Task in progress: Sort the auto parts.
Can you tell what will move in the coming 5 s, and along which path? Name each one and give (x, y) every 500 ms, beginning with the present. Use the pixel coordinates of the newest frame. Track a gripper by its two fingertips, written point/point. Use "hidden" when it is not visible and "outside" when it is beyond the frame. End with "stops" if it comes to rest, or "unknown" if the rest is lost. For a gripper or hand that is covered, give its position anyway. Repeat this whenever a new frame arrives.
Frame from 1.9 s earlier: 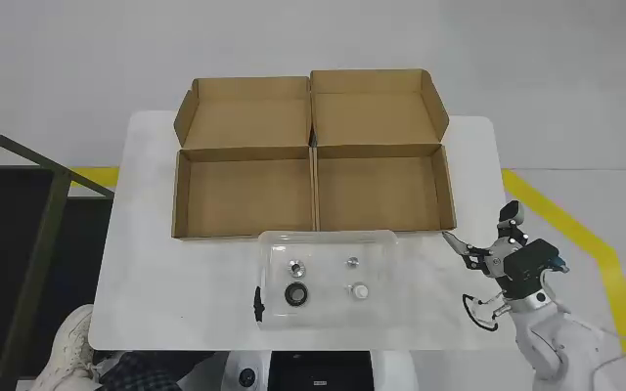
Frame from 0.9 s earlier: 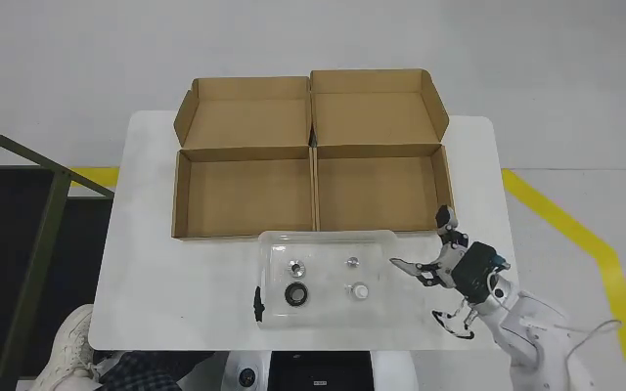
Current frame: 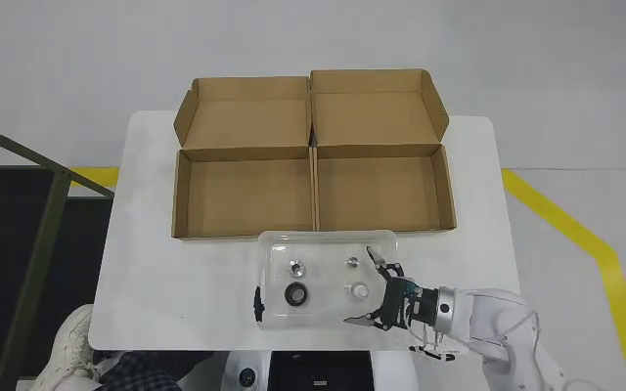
white dropper bottle: (357, 290) (357, 290) (357, 290) (357, 290) (357, 286) (355, 262) (363, 226) (381, 193) (391, 189) (398, 192) (356, 194)
robot's right gripper: (345, 325)/(362, 251) (351, 325)/(365, 255) (352, 318)/(364, 259) (350, 310)/(358, 267) (348, 297)/(352, 276) (346, 271)/(354, 251) (354, 234)/(365, 215) (374, 198)/(388, 177) (394, 197)/(409, 172) (391, 204)/(406, 177) (346, 204)/(359, 181)

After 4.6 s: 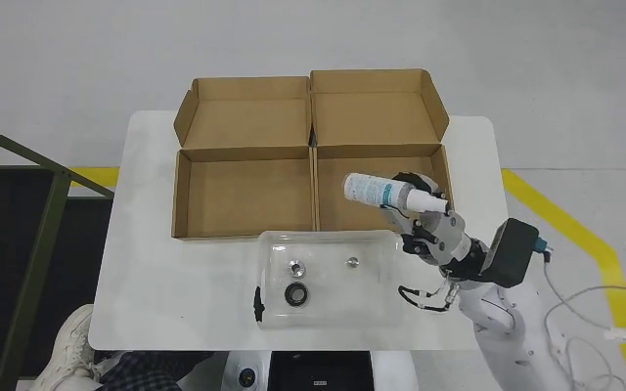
white dropper bottle: (393, 193) (347, 195) (337, 196) (339, 191) stops
robot's right gripper: (384, 205)/(399, 178) (338, 204)/(351, 181) (328, 204)/(339, 185) (330, 196)/(339, 179) (329, 195)/(338, 179) (327, 201)/(342, 175) (331, 205)/(361, 152) (330, 258)/(350, 187) (336, 305)/(346, 232) (342, 310)/(351, 242) (346, 305)/(354, 241)

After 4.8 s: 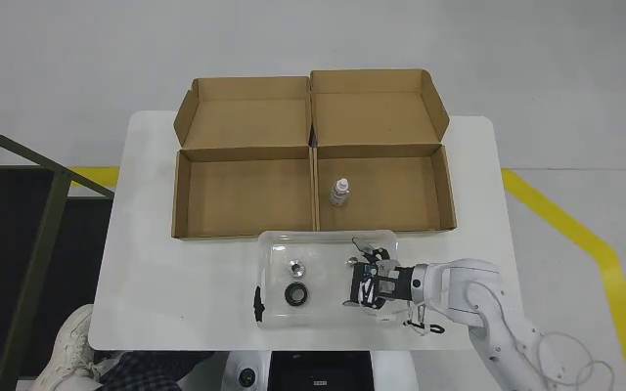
small vial with silver cap: (352, 263) hidden hidden (371, 294) (376, 297) (378, 298) (379, 298) (379, 298) (379, 299) (379, 295) (379, 293)
robot's right gripper: (345, 307)/(353, 242) (345, 291)/(351, 248) (344, 280)/(347, 255) (344, 264)/(344, 264) (340, 288)/(341, 258) (353, 315)/(348, 267) (371, 316)/(362, 274) (379, 319)/(366, 280) (380, 317)/(365, 281) (377, 307)/(361, 266) (377, 306)/(361, 265)

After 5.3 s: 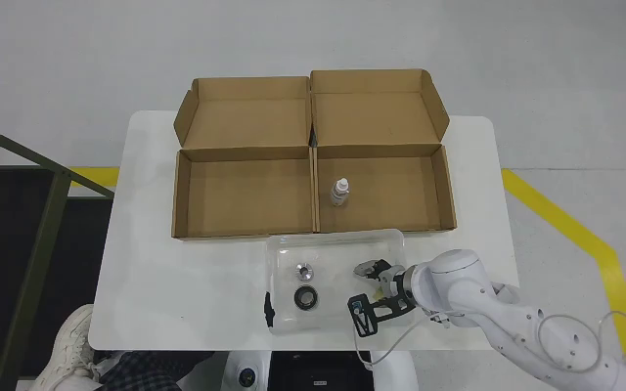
small vial with silver cap: (379, 292) (379, 292) (379, 292) (379, 292) (378, 290) (374, 286) (373, 285) (373, 285) (371, 282) stops
robot's right gripper: (377, 306)/(361, 265) (377, 306)/(361, 265) (380, 313)/(359, 255) (388, 312)/(364, 254) (387, 309)/(361, 254) (375, 295)/(359, 238) (382, 304)/(360, 249) (377, 297)/(361, 259) (373, 293)/(362, 268) (370, 282)/(365, 271) (367, 283)/(362, 273)

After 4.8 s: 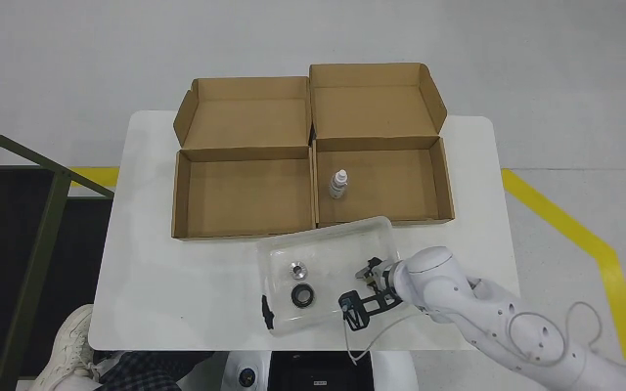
small vial with silver cap: (371, 280) (366, 282) (350, 267) (352, 240) (356, 218) (360, 204) (362, 195) (358, 194) (355, 206) hidden hidden
robot's right gripper: (369, 284)/(364, 273) (362, 285)/(358, 274) (349, 274)/(347, 262) (344, 247)/(345, 234) (349, 223)/(352, 209) (357, 207)/(360, 193) (352, 203)/(355, 191) (356, 193)/(359, 182) (354, 198)/(365, 169) (350, 241)/(366, 173) (317, 266)/(328, 195)

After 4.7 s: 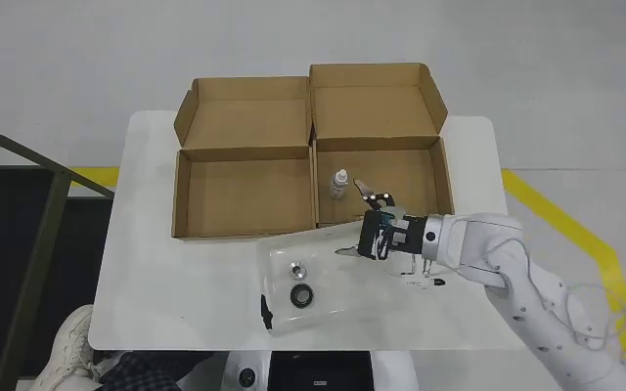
black ring bearing: (301, 295) (301, 295) (301, 295) (298, 288) (296, 283) stops
robot's right gripper: (337, 256)/(352, 184) (306, 268)/(316, 198) (288, 253)/(297, 189) (287, 234)/(301, 173) (282, 246)/(293, 181) (295, 296)/(289, 222) (311, 303)/(307, 234) (314, 299)/(311, 240) (304, 304)/(299, 257) (297, 304)/(291, 263) (294, 305)/(287, 267)

